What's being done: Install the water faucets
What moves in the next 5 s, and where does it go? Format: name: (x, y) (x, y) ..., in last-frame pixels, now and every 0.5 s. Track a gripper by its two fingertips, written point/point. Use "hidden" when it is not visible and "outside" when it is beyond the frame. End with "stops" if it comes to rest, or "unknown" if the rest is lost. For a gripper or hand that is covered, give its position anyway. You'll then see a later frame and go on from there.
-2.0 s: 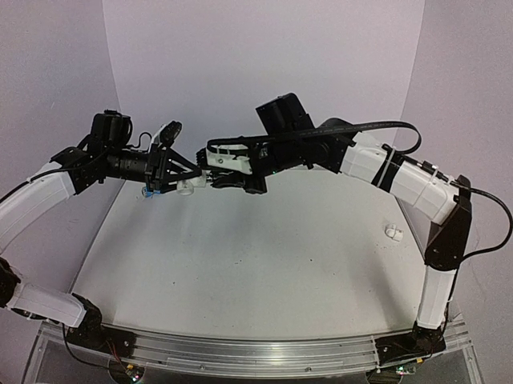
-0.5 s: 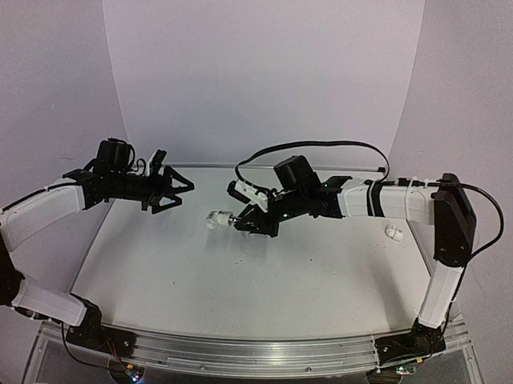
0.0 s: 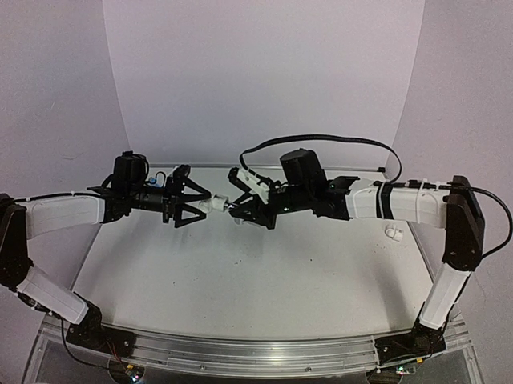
white pipe elbow fitting: (213, 204) (208, 210) (206, 208) (205, 203) (200, 204) (198, 206) (199, 205) (197, 209) (195, 216) stops
chrome faucet: (242, 214) (238, 218) (237, 216) (233, 215) (229, 217) (227, 219) (227, 217) (227, 220) (225, 224) stops
left gripper: (211, 195)/(206, 216) (215, 200)/(212, 216) (218, 200)/(213, 213) (220, 203)/(217, 213) (214, 205)/(211, 212) (212, 209)/(209, 216) (212, 208)/(210, 216) (211, 213)/(209, 222) (208, 211)/(205, 220) (204, 208)/(200, 217) (206, 210)/(202, 217)
right gripper: (229, 212)/(232, 204) (225, 217)/(228, 208) (225, 216)/(227, 207) (221, 213)/(225, 204) (217, 212)/(220, 205) (215, 213)/(218, 208) (215, 212)/(218, 206) (213, 218)/(217, 210) (212, 223)/(215, 214) stops

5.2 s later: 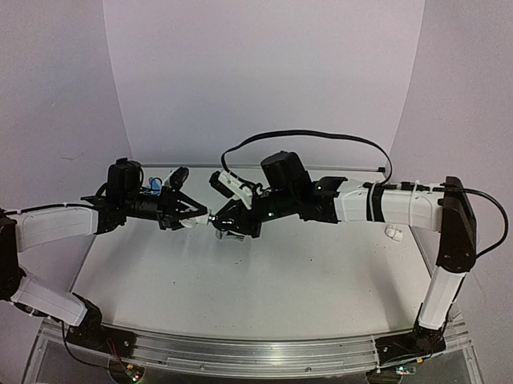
white pipe elbow fitting: (194, 218) (190, 222) (179, 229) (172, 227) stops
chrome faucet: (225, 227) (224, 228) (236, 241) (257, 259) stops
left gripper: (207, 210)/(203, 217) (202, 211)/(197, 220) (191, 220)/(185, 230) (184, 219)/(178, 227) (184, 221)/(178, 228) (183, 222)/(177, 229) (182, 220)/(176, 228) stops
right gripper: (212, 224)/(216, 216) (214, 228)/(216, 220) (227, 238)/(228, 231) (244, 255)/(248, 249) (247, 260)/(248, 252) (250, 264)/(248, 254) (251, 267)/(257, 253) (249, 268)/(264, 252) (247, 266)/(259, 251) (246, 263)/(257, 250) (248, 260)/(255, 250)

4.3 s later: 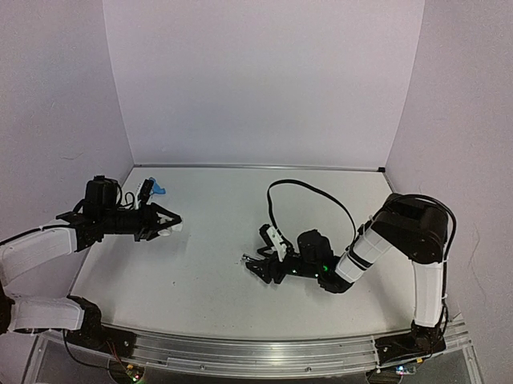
white pipe elbow fitting: (169, 226) (170, 226) (171, 225) (172, 224) (172, 211) (172, 198) (173, 195) stops
chrome faucet: (259, 265) (259, 263) (260, 261) (260, 256) (241, 230) (221, 203) (211, 200) (206, 198) (204, 197) stops
left gripper: (182, 218)/(176, 226) (183, 218)/(176, 226) (184, 217)/(177, 225) (184, 216)/(179, 224) (184, 201)/(179, 213) (184, 186)/(179, 202) (184, 184)/(180, 200) stops
right gripper: (245, 264)/(257, 250) (247, 262)/(256, 250) (249, 259)/(255, 250) (249, 254)/(252, 247) (230, 228)/(232, 220) (210, 203)/(210, 192) (201, 200)/(201, 189) (196, 199)/(197, 188) stops

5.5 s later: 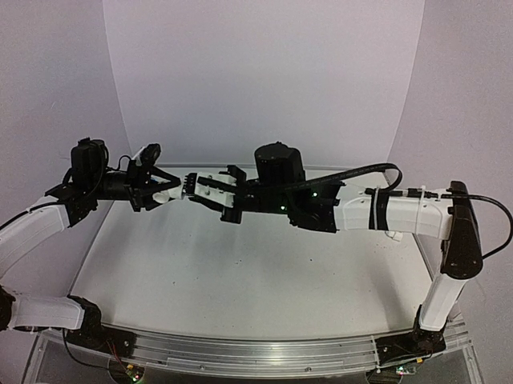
white pipe elbow fitting: (168, 191) (170, 189) (171, 186) (169, 184) (169, 183) (175, 184) (180, 188) (180, 193) (187, 234) (187, 241) (187, 246)
chrome faucet: (200, 194) (202, 196) (202, 197) (201, 198) (202, 198) (211, 205) (220, 217) (242, 258) (245, 252) stops
left gripper: (181, 182)/(176, 195) (183, 183)/(179, 191) (184, 182)/(181, 187) (179, 177)/(179, 189) (178, 173)/(179, 192) (183, 174)/(185, 192) (188, 178)/(192, 194) (186, 186)/(189, 198) (196, 227)/(188, 236) (197, 235)/(188, 243) (197, 240)/(185, 246)
right gripper: (189, 198)/(191, 187) (190, 196)/(192, 187) (190, 192)/(193, 185) (187, 192)/(190, 185) (186, 193)/(190, 184) (194, 197)/(197, 176) (201, 203)/(205, 170) (231, 206)/(234, 184) (249, 236)/(251, 225) (235, 252)/(231, 238) (239, 259)/(229, 242)

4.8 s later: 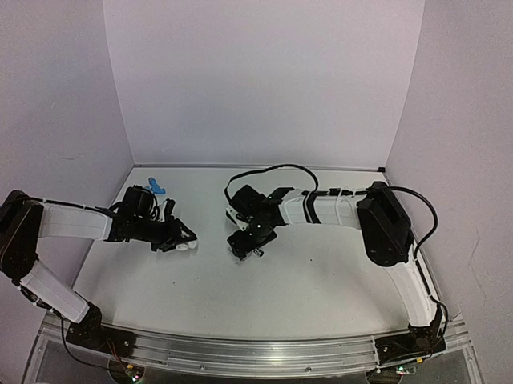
white pipe elbow fitting: (187, 243) (188, 249) (188, 255) stops
chrome faucet: (245, 251) (245, 252) (244, 253) (249, 254) (243, 221) (237, 205) (235, 209) (237, 229) (239, 236) (238, 237) (245, 186)
left gripper: (196, 237)/(187, 245) (198, 245)/(183, 249) (199, 254)/(179, 253) (207, 211)/(193, 217) (228, 193)/(217, 203) (237, 196)/(225, 206) (234, 203)/(229, 208) (238, 219)/(233, 222) (240, 224)/(235, 226) (237, 202)/(233, 205) (232, 182)/(231, 186)
right gripper: (239, 258)/(228, 241) (240, 260)/(230, 245) (240, 263)/(231, 248) (248, 265)/(242, 254) (236, 232)/(243, 221) (225, 215)/(238, 204) (218, 221)/(237, 208) (246, 234)/(248, 226) (247, 236)/(245, 231) (243, 236)/(240, 230) (250, 188)/(251, 182)

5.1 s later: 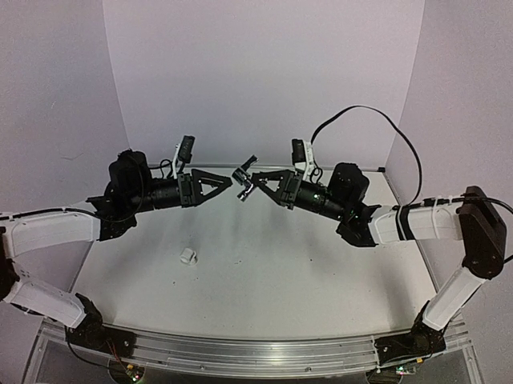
white pipe elbow fitting: (188, 256) (188, 256) (188, 256) (188, 256) (188, 256) (188, 256) (188, 256) (188, 256) (189, 253) (196, 215) (203, 177)
chrome faucet: (246, 178) (242, 171) (243, 180) (247, 191) (247, 193) (253, 199) (262, 206) (271, 213) (278, 217) (268, 196) (257, 173)
left gripper: (232, 180)/(231, 184) (240, 183)/(239, 187) (244, 195)/(242, 199) (245, 206)/(243, 210) (245, 208)/(243, 212) (235, 217)/(228, 220) (222, 229)/(209, 232) (208, 241)/(189, 244) (199, 252)/(179, 252) (203, 210)/(191, 215) (206, 168)/(201, 179)
right gripper: (252, 180)/(252, 174) (248, 174)/(248, 169) (248, 179)/(248, 174) (246, 189)/(246, 184) (237, 197)/(237, 192) (242, 204)/(243, 199) (251, 213)/(254, 206) (260, 221)/(264, 214) (265, 226)/(270, 218) (255, 205)/(261, 197) (244, 182)/(249, 174)

